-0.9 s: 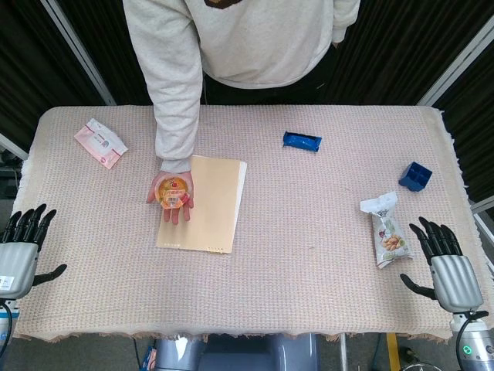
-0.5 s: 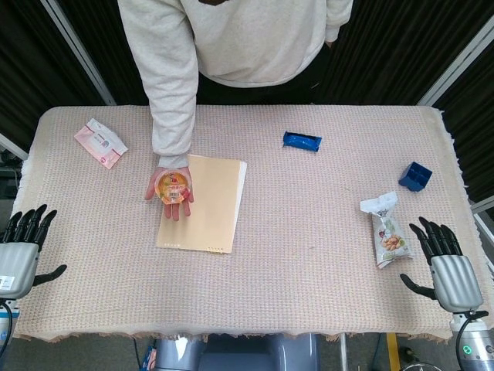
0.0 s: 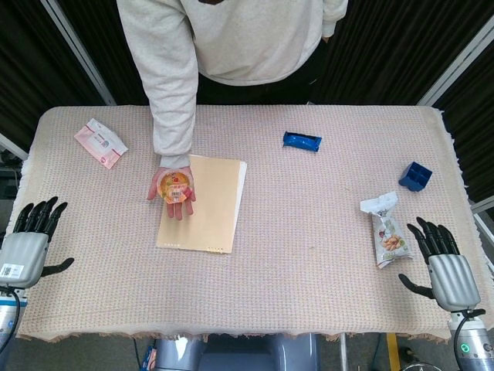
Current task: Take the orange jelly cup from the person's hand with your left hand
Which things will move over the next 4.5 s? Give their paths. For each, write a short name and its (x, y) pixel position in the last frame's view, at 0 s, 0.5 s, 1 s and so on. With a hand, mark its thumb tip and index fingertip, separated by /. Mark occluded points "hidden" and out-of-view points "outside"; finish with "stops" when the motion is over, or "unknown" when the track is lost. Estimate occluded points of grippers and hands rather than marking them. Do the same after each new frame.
orange jelly cup: (174, 186) (179, 183) (182, 179) (182, 178) (181, 177) (183, 177) (172, 194) (146, 228) (142, 244) (142, 248)
left robot hand: (73, 260)/(66, 203) (113, 221)/(122, 163) (168, 215)/(182, 164) (184, 202)/(200, 152) (182, 197)/(194, 156) (184, 196)/(198, 155) (177, 210)/(188, 172) (150, 244)/(162, 210) (140, 257)/(156, 223) (123, 254)/(137, 212)
person's offering hand: (149, 199)/(171, 217) (152, 196)/(174, 214) (154, 194)/(176, 210) (154, 193)/(178, 209) (153, 193)/(178, 209) (153, 196)/(183, 212) stops

